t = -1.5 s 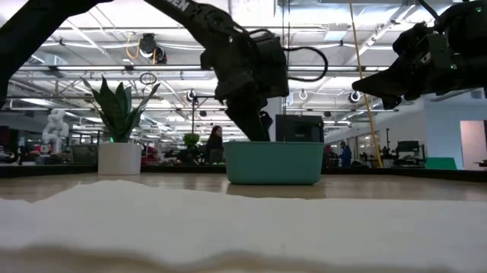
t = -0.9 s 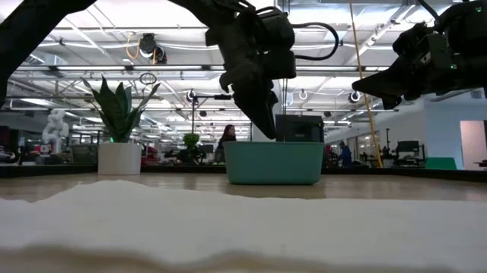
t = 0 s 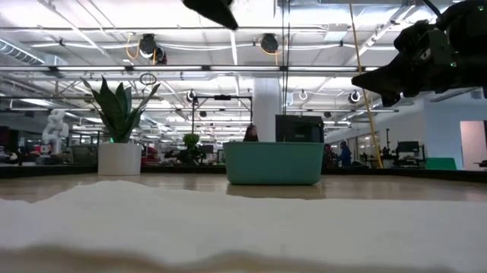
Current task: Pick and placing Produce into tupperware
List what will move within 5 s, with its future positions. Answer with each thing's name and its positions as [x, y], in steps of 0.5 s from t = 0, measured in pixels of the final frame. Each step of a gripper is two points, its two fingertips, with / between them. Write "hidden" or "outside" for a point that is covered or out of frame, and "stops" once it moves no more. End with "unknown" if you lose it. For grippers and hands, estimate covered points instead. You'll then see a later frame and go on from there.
robot's left gripper: [236, 29]/[236, 29] [193, 12]/[193, 12] [159, 37]/[159, 37] [128, 29]/[128, 29] [115, 27]/[114, 27] [121, 57]/[121, 57] [121, 61]/[121, 61] [125, 94]/[125, 94] [134, 110]/[134, 110] [152, 119]/[152, 119] [182, 125]/[182, 125]
robot's right gripper: [356, 85]/[356, 85] [357, 74]/[357, 74] [363, 62]/[363, 62] [366, 61]/[366, 61] [370, 59]/[370, 59] [370, 61]/[370, 61] [370, 65]/[370, 65] [366, 77]/[366, 77] [353, 95]/[353, 95] [341, 112]/[341, 112] [331, 126]/[331, 126]

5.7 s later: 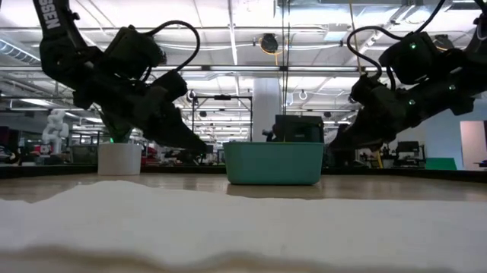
robot's left gripper: [208, 149]/[208, 149] [219, 155]/[219, 155] [222, 151]/[222, 151] [223, 149]/[223, 149] [227, 149]/[227, 149] [226, 150]/[226, 150] [226, 150]/[226, 150] [226, 151]/[226, 151] [219, 161]/[219, 161] [204, 160]/[204, 160] [173, 112]/[173, 112]
robot's right gripper: [332, 143]/[332, 143] [325, 148]/[325, 148] [322, 153]/[322, 153] [321, 151]/[321, 151] [321, 151]/[321, 151] [320, 149]/[320, 149] [320, 150]/[320, 150] [322, 153]/[322, 153] [324, 156]/[324, 156] [335, 151]/[335, 151] [346, 117]/[346, 117]

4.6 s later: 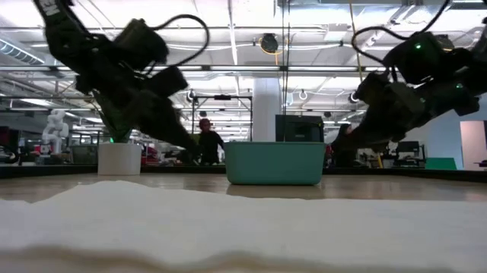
robot's left gripper: [201, 150]/[201, 150] [167, 111]/[167, 111] [152, 82]/[152, 82] [140, 70]/[140, 70] [127, 61]/[127, 61] [126, 55]/[126, 55] [116, 39]/[116, 39] [110, 40]/[110, 40] [110, 43]/[110, 42] [114, 62]/[114, 62] [114, 62]/[114, 61]
robot's right gripper: [339, 144]/[339, 144] [346, 114]/[346, 114] [348, 102]/[348, 102] [356, 85]/[356, 85] [366, 72]/[366, 72] [370, 65]/[370, 65] [375, 52]/[375, 52] [377, 58]/[377, 58] [376, 66]/[376, 66] [380, 62]/[380, 62] [379, 68]/[379, 68]

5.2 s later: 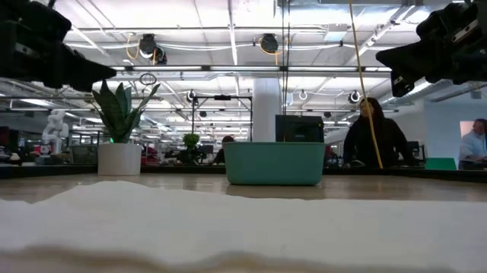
robot's left gripper: [115, 73]/[114, 73] [122, 97]/[122, 97] stops
robot's right gripper: [378, 71]/[378, 71] [372, 82]/[372, 82] [371, 75]/[371, 75] stops

